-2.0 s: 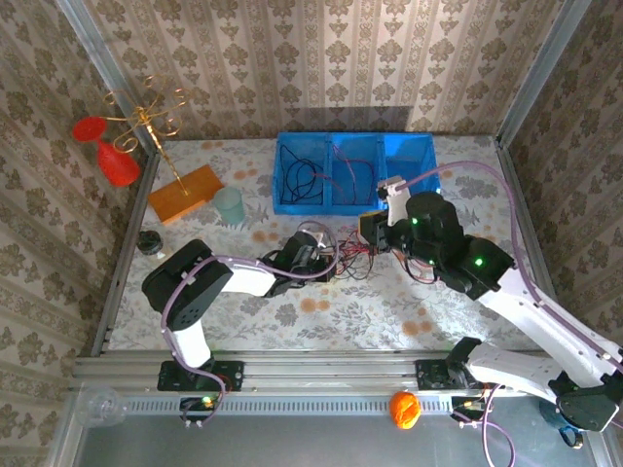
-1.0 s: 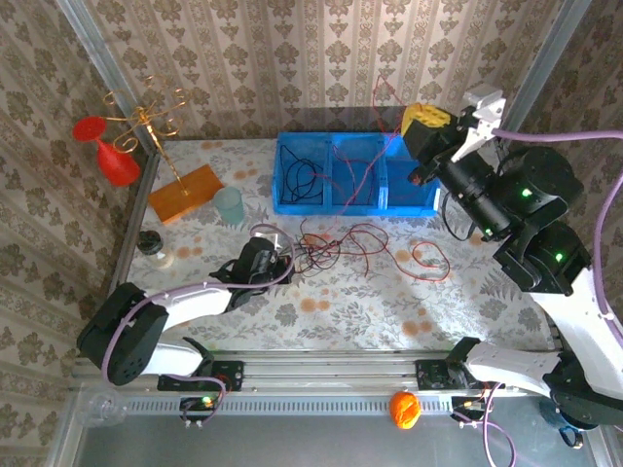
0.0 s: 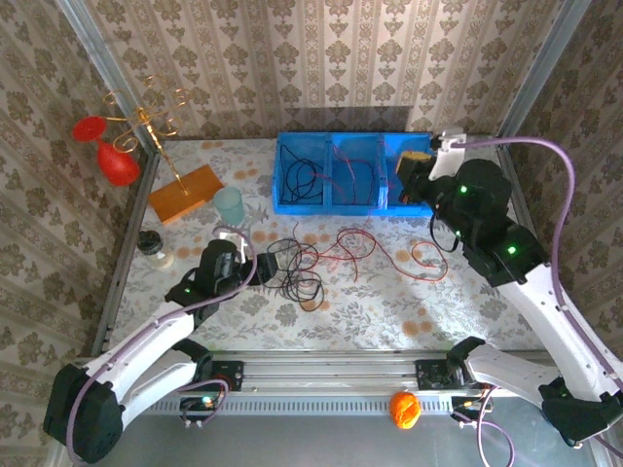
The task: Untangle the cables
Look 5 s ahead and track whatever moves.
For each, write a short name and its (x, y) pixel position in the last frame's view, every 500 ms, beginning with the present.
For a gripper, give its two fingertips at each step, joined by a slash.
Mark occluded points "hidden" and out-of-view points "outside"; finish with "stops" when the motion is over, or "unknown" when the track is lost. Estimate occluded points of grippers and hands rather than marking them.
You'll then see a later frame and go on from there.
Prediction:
red cable: (313, 257) (337, 273) (329, 275) (329, 273) (329, 270) (328, 241) (326, 169) (342, 164) (348, 171) (351, 176) (352, 178)
robot's left gripper: (255, 261)/(274, 259) (270, 266)/(290, 265) (283, 277)/(290, 276) (285, 277)/(285, 277) (283, 276)/(284, 276) (283, 276)/(284, 276) (283, 268)/(283, 268) (275, 264)/(277, 264) (272, 267)/(274, 267) (270, 264)/(285, 263) (287, 275)/(293, 274)
robot's right gripper: (406, 153)/(407, 153) (356, 253)/(359, 252) (324, 282)/(338, 271) (326, 284)/(337, 273) (334, 277)/(335, 276) (338, 224)/(338, 224) (353, 134)/(354, 134) (356, 139)/(357, 139) (354, 149)/(362, 149) (366, 159)/(383, 159) (355, 259)/(372, 256)

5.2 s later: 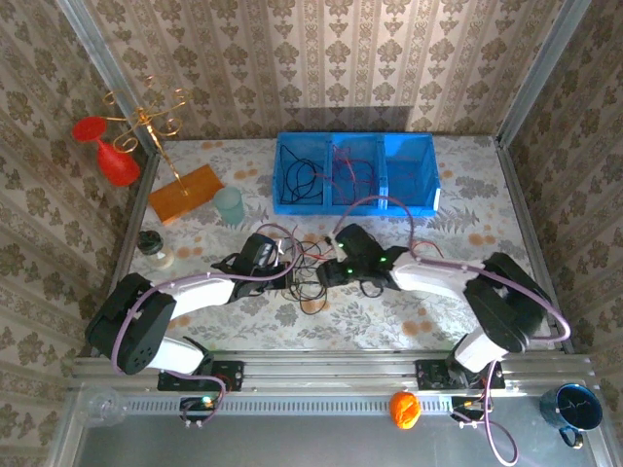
long red cable: (389, 256) (391, 256) (380, 253) (362, 248) (342, 221) (330, 179) (334, 144) (336, 167) (338, 171) (340, 170) (333, 173)
robot's left gripper: (291, 275)/(291, 275) (277, 268)/(278, 268) (262, 269)/(278, 268) (263, 259)/(280, 258) (275, 227)/(301, 239) (276, 220)/(303, 234) (243, 248)/(269, 254) (245, 252)/(271, 256) (251, 252)/(277, 256) stops
robot's right gripper: (322, 272)/(338, 266) (329, 252)/(349, 244) (376, 248)/(391, 247) (368, 234)/(369, 234) (360, 194)/(360, 194) (349, 145)/(350, 144) (353, 102)/(354, 102) (368, 158)/(369, 158) (371, 153)/(377, 153) (371, 146)/(390, 147) (346, 143)/(365, 142)

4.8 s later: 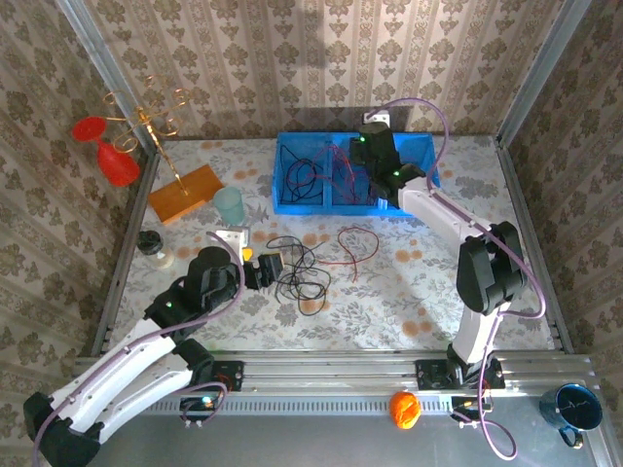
long red cable: (333, 172) (333, 173) (334, 175) (344, 168) (357, 167) (363, 169) (361, 172) (356, 176) stops
robot's left gripper: (252, 251)/(279, 254) (252, 251)/(278, 254) (250, 251)/(276, 253) (252, 251)/(277, 253) (253, 251)/(278, 253) (255, 251)/(279, 252) (259, 251)/(283, 252) (261, 252)/(286, 253) (266, 251)/(293, 253) (265, 246)/(294, 248) (274, 264)/(299, 263)
robot's right gripper: (362, 139)/(379, 139) (334, 143)/(349, 141) (342, 160)/(342, 160) (361, 136)/(361, 135) (386, 141)/(387, 141) (408, 153)/(409, 153) (371, 147)/(372, 147) (359, 155)/(376, 154) (378, 137)/(403, 137) (397, 208)/(434, 211) (367, 250)/(385, 248)

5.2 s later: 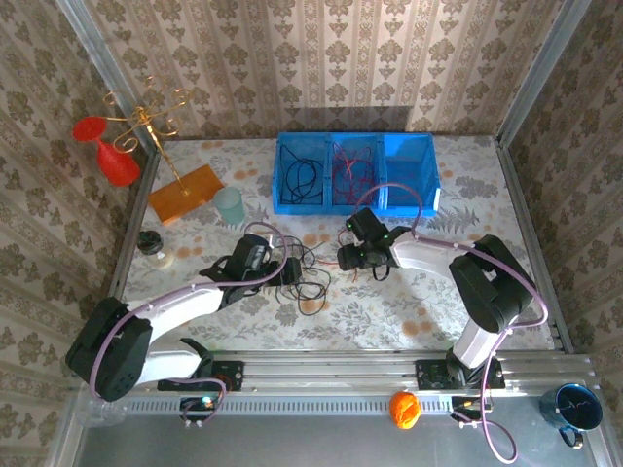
short red cable: (354, 249) (356, 254) (371, 259) (369, 258) (362, 255) (362, 255) (364, 255) (369, 257) (364, 221) (359, 184) (355, 170)
robot's left gripper: (273, 269)/(297, 267) (273, 267)/(297, 265) (273, 265)/(297, 263) (274, 265)/(298, 263) (273, 266)/(297, 264) (273, 266)/(298, 264) (273, 266)/(298, 264) (273, 266)/(297, 264) (272, 263)/(297, 262) (263, 259)/(288, 258) (258, 260)/(284, 258)
robot's right gripper: (347, 258)/(366, 254) (357, 263)/(376, 259) (377, 260)/(399, 258) (370, 273)/(389, 271) (378, 269)/(379, 269) (370, 261)/(386, 259) (373, 262)/(378, 261) (381, 264)/(381, 263) (376, 218)/(377, 218) (367, 145)/(368, 145) (364, 173)/(372, 174)

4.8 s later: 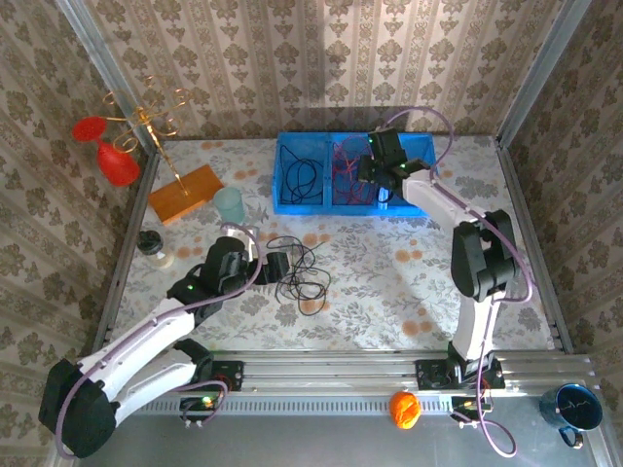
short red cable: (356, 162) (357, 183) stops
thin black cable: (292, 261) (292, 261) (294, 261) (294, 260) (295, 259) (288, 253) (282, 244) (286, 245) (290, 241) (290, 239) (255, 233)
long black cable: (306, 284) (306, 284) (306, 284) (305, 283) (305, 283) (298, 270) (289, 259) (285, 268) (309, 261) (351, 250) (312, 276)
robot's left gripper: (260, 259)/(285, 258) (258, 262)/(285, 261) (275, 270)/(292, 270) (288, 257)/(294, 256) (290, 249)/(290, 249) (277, 246)/(277, 246) (260, 214)/(260, 214) (280, 215)/(280, 215) (270, 219)/(270, 219) (253, 222)/(254, 222) (227, 196)/(228, 196)
robot's right gripper: (369, 166)/(370, 166) (360, 166)/(376, 167) (331, 241)/(343, 237) (315, 278)/(329, 270) (310, 263)/(310, 263) (333, 255)/(334, 255) (376, 241)/(377, 241) (312, 240)/(329, 235) (326, 245)/(326, 245) (402, 226)/(402, 227) (424, 249)/(425, 249)

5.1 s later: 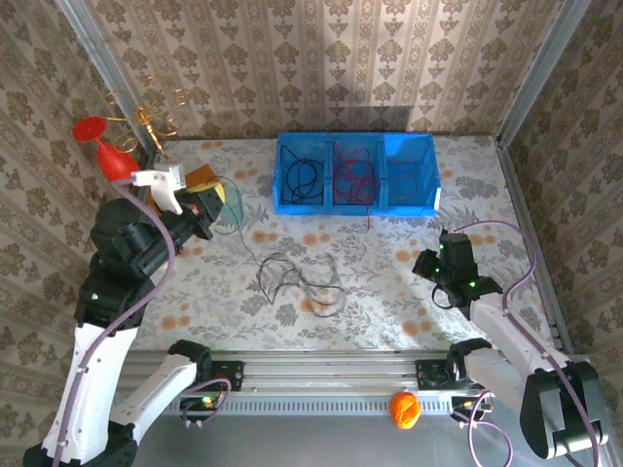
thin black cable: (247, 232) (248, 220) (254, 214) (259, 208) (265, 202) (205, 138) (236, 132) (275, 140) (295, 140) (302, 151) (302, 165)
long black cable: (300, 283) (249, 282) (285, 273) (321, 263) (356, 254) (358, 254) (358, 252) (356, 251) stops
robot's left gripper: (221, 186)/(221, 186) (257, 171)/(257, 171) (261, 168)/(261, 168) (241, 165)/(241, 165) (190, 149)/(191, 148) (152, 85)/(153, 85) (211, 85)/(211, 85) (286, 94)/(286, 94) (292, 82)/(292, 82) (314, 113)/(314, 113) (312, 139)/(312, 139)
robot's right gripper: (424, 257)/(424, 257) (355, 253)/(368, 251) (252, 294)/(268, 276) (283, 280)/(283, 280) (390, 267)/(391, 267) (397, 276)/(397, 276) (396, 268)/(397, 269) (391, 259)/(392, 259) (377, 262)/(377, 262) stops

